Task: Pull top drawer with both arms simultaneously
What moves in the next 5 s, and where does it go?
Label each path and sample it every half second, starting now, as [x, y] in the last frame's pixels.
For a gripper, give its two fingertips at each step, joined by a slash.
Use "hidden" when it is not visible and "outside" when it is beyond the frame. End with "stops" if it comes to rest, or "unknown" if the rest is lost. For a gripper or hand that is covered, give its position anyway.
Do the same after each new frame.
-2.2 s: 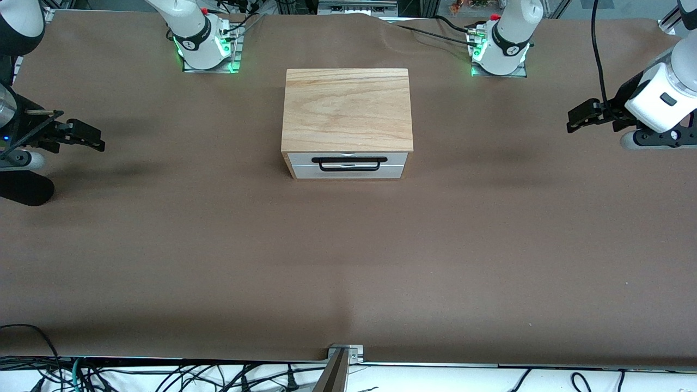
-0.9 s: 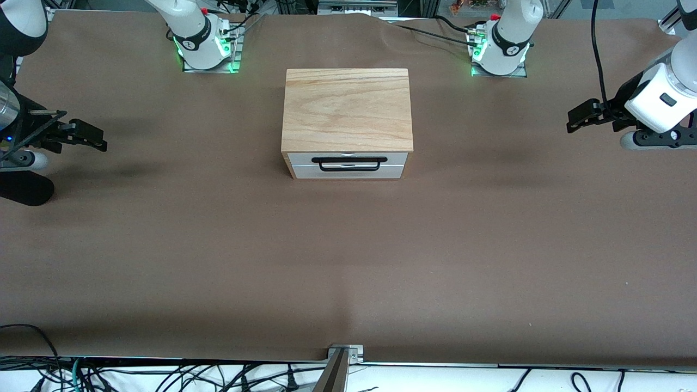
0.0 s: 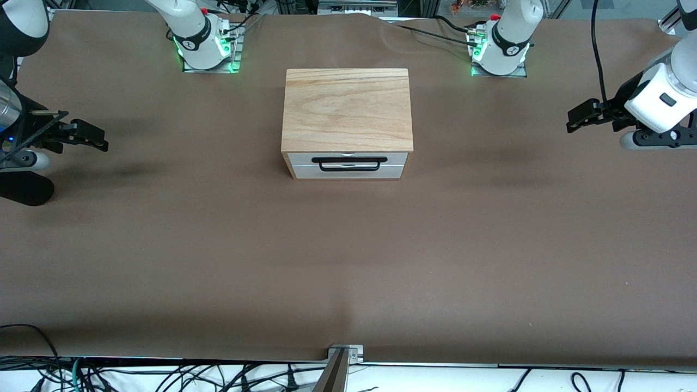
robot's left gripper: [569, 127]/[611, 127] [569, 127]/[611, 126] [569, 127]/[611, 126] [555, 141]/[594, 141] [508, 176]/[536, 174] [460, 179]/[481, 183] [424, 185]/[435, 192] [384, 169]/[388, 184] [376, 162]/[379, 180] [369, 158]/[370, 174] [371, 157]/[370, 171]
robot's right gripper: [64, 150]/[105, 148] [68, 151]/[109, 149] [140, 159]/[170, 153] [218, 180]/[236, 168] [288, 184]/[295, 169] [321, 181]/[322, 170] [327, 167]/[327, 160] [331, 167]/[331, 164] stops

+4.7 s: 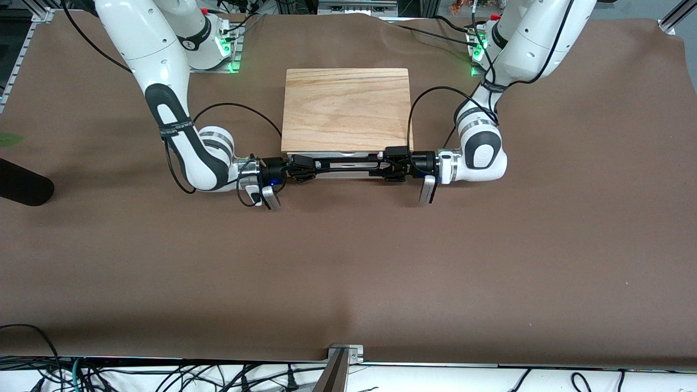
wooden drawer with white front and black handle: [347, 122] [347, 122] [347, 122] [347, 122] [347, 122] [347, 122] [347, 124] [347, 129] [347, 136] [347, 143] [347, 150]
robot's left gripper: [368, 158]/[369, 172] [374, 158]/[373, 171] [374, 160]/[373, 168] [373, 163]/[373, 167] [373, 163]/[373, 167] [373, 163]/[373, 167] [374, 164]/[373, 168] [374, 170]/[373, 174] [374, 178]/[374, 182] [375, 185]/[374, 189] [376, 193]/[375, 196]
robot's right gripper: [331, 167]/[331, 164] [331, 167]/[331, 164] [331, 167]/[331, 165] [331, 167]/[331, 165] [331, 167]/[331, 165] [331, 168]/[331, 165] [331, 169]/[331, 166] [332, 174]/[331, 172] [332, 183]/[331, 180] [332, 190]/[332, 187] [332, 197]/[332, 195]

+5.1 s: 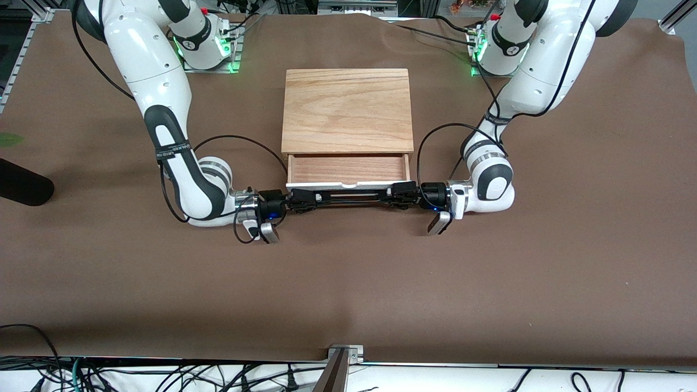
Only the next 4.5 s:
wooden drawer with white front and black handle: [347, 151] [347, 160] [348, 164] stops
robot's left gripper: [376, 195]/[375, 198] [376, 202]/[375, 205] [376, 208]/[375, 210] [376, 210]/[375, 212] [378, 210]/[377, 213] [388, 213]/[386, 219] [410, 209]/[409, 214] [448, 193]/[457, 199] [502, 157]/[529, 164] [560, 126]/[600, 131]
robot's right gripper: [332, 199]/[332, 197] [332, 207]/[332, 205] [332, 212]/[332, 210] [332, 214]/[332, 212] [331, 215]/[331, 212] [321, 227]/[317, 215] [292, 234]/[295, 222] [225, 241]/[245, 225] [135, 218]/[170, 206] [73, 152]/[114, 146]

